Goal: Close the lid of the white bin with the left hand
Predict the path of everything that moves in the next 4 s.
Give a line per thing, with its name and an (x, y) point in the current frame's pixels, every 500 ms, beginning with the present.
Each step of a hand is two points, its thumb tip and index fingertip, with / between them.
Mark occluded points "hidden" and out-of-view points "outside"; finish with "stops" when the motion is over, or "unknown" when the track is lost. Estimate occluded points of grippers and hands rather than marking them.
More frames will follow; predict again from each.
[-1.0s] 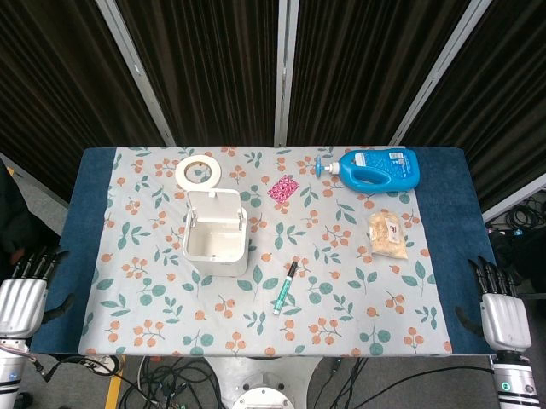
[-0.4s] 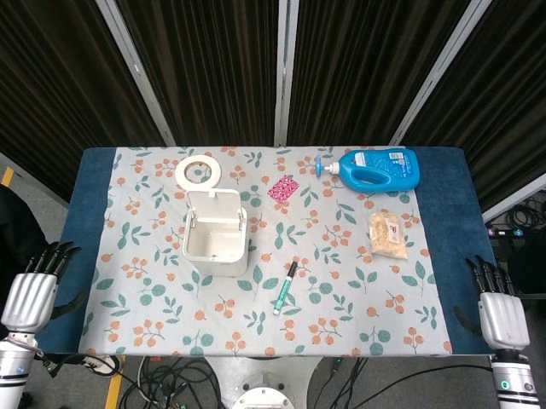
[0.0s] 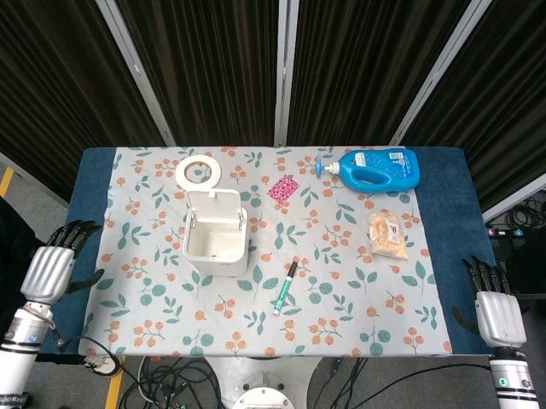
white bin lid: (214, 205) (214, 205) (214, 205) (215, 211) (215, 223) (216, 230) stops
left robot hand: (103, 270)/(102, 226) (156, 235)/(159, 189) (191, 222)/(201, 182) (194, 241)/(210, 204) (196, 261)/(217, 227) (197, 272)/(221, 243) (198, 278)/(223, 253) (196, 275)/(221, 251) (191, 268)/(215, 242)

